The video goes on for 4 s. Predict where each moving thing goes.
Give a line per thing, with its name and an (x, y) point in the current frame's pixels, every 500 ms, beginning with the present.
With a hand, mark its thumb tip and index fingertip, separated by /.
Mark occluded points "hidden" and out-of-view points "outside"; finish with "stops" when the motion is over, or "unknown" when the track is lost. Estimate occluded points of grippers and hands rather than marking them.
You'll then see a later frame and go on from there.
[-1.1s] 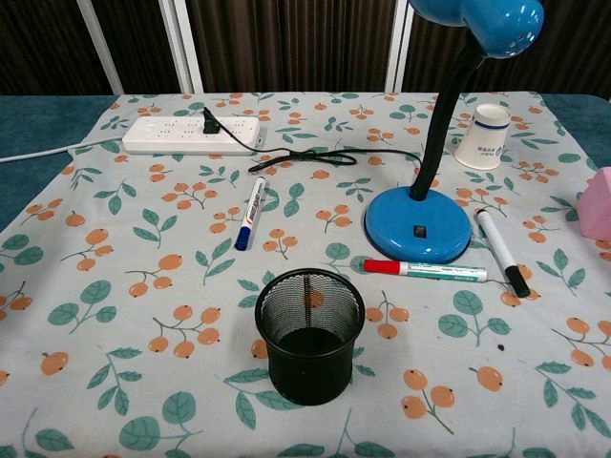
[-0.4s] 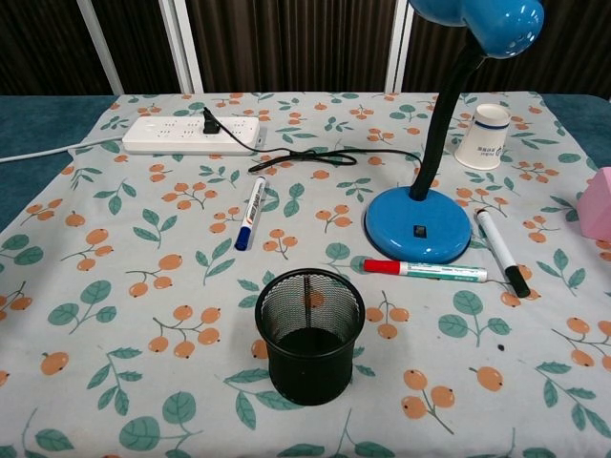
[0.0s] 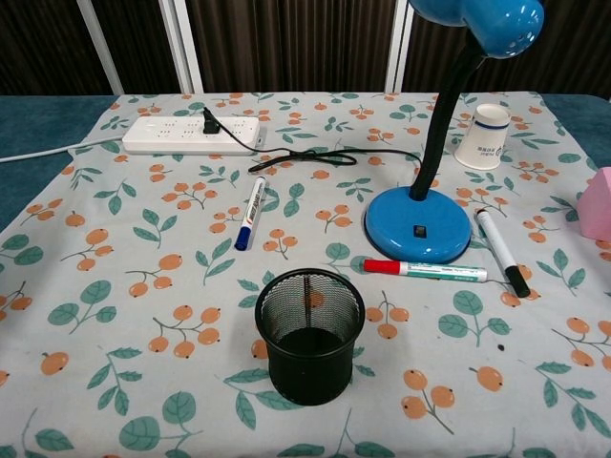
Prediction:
five-fingered robot hand: outside outside (561, 281)/(501, 194) (489, 285)/(435, 217) (469, 286)/(420, 234) (470, 287)/(421, 235) (470, 288)/(420, 234) (473, 279)/(423, 224) (557, 223)/(521, 152)

